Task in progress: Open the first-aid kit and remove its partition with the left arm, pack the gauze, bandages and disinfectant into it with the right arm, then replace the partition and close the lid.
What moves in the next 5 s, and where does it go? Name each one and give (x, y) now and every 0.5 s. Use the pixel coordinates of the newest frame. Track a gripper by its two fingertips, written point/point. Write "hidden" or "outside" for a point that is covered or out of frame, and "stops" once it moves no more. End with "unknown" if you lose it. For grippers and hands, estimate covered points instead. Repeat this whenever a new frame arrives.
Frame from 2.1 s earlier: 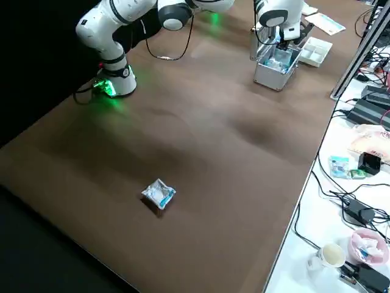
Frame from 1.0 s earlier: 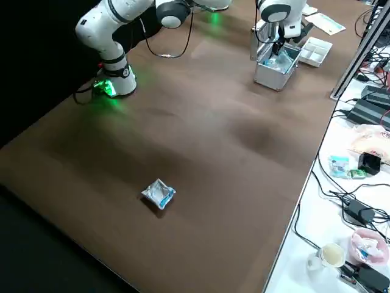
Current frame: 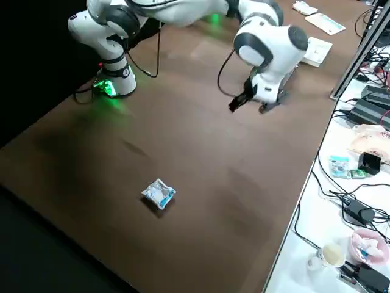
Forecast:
white and blue gauze packet: (159, 193) (159, 193) (159, 193) (159, 193) (162, 189) (168, 181) (196, 147) (235, 99) (260, 73) (272, 65) (283, 58)
robot's right gripper: (232, 111)/(246, 101) (195, 153)/(211, 143) (175, 185)/(188, 174) (162, 190)/(174, 180) (162, 190)/(168, 185) (168, 182)/(168, 182) (203, 135)/(204, 135) (237, 89)/(237, 89) (270, 57)/(270, 57) (281, 57)/(281, 57) (289, 52)/(289, 52)

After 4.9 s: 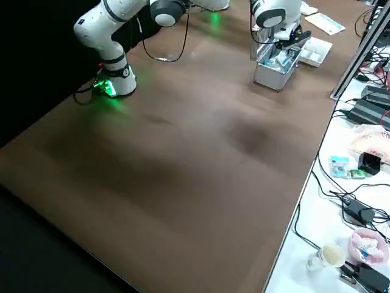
robot's left gripper: outside outside outside outside outside (313, 13)/(319, 7) (306, 37)/(311, 31) (308, 42)/(313, 36) (309, 48)/(313, 43) (309, 48)/(312, 45) (310, 47)/(310, 47)
robot's right gripper: (288, 52)/(288, 52) (287, 53)/(287, 53) (284, 57)/(286, 57) (282, 58)/(295, 54) (287, 57)/(299, 52) (277, 57)/(290, 52) (261, 69)/(274, 61) (254, 71)/(270, 59) (247, 72)/(262, 57) (241, 70)/(253, 55) (231, 55)/(242, 41)

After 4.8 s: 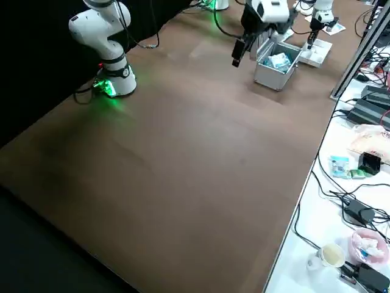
white plastic partition tray: (314, 52) (319, 49) (321, 36) (323, 21) (313, 24) (304, 27) (297, 32) (291, 37) (286, 43) (284, 47) (283, 51)
robot's left gripper: (310, 47)/(311, 46) (313, 45)/(313, 45) (318, 30)/(319, 30) (319, 15)/(319, 15) (311, 17)/(311, 16) (299, 21)/(299, 21) (290, 27)/(290, 26) (286, 32)/(286, 31) (282, 38)/(283, 38) (279, 42)/(280, 42) (278, 46)/(278, 46)
robot's right gripper: (236, 66)/(247, 52) (223, 36)/(235, 26) (213, 34)/(226, 22) (210, 28)/(223, 16) (209, 29)/(223, 17) (211, 28)/(224, 16) stops

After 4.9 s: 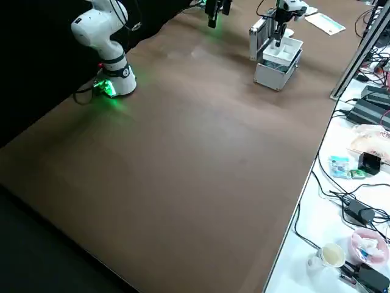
white plastic partition tray: (283, 51) (282, 53) (281, 55) (281, 58) stops
robot's left gripper: (278, 45)/(278, 45) (278, 47)/(278, 47) (278, 48)/(278, 48) (277, 49)/(277, 49) (277, 54)/(277, 54) (277, 54)/(277, 53) (278, 54)/(281, 49) (282, 47)/(287, 40) (291, 28)/(295, 22) (282, 5)/(283, 4) (264, 1)/(264, 1)

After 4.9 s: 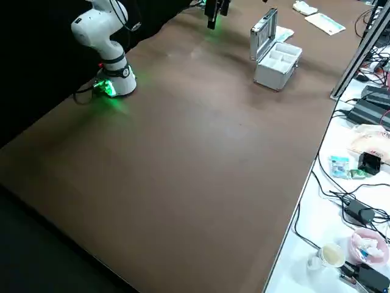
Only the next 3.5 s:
silver first-aid case with hinged lid: (275, 54) (276, 57) (277, 60) (278, 63) stops
robot's left gripper: (265, 1)/(265, 1) (260, 8)/(260, 8) (281, 21)/(281, 21) (290, 18)/(290, 17) outside outside outside outside

